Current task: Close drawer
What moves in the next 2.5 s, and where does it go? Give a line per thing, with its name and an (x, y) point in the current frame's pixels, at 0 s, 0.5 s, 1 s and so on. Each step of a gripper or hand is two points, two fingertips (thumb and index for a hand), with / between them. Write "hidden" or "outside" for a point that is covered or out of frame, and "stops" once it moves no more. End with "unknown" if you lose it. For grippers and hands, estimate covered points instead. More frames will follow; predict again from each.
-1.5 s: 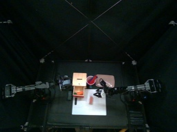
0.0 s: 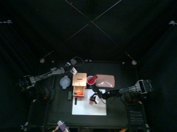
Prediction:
wooden drawer with red front: (79, 92) (79, 92) (79, 91) (79, 88) (79, 85) (79, 84)
left gripper: (77, 74)/(76, 75) (79, 75)/(78, 76) (81, 75)/(79, 76) stops
right gripper: (90, 100)/(90, 99) (84, 102)/(84, 101) (80, 101)/(81, 100) (81, 97)/(81, 95) (81, 92)/(82, 91) (82, 89)/(82, 88)
human hand: (59, 131)/(58, 126) (62, 131)/(61, 127) (63, 131)/(63, 127) (62, 131)/(63, 127) stops

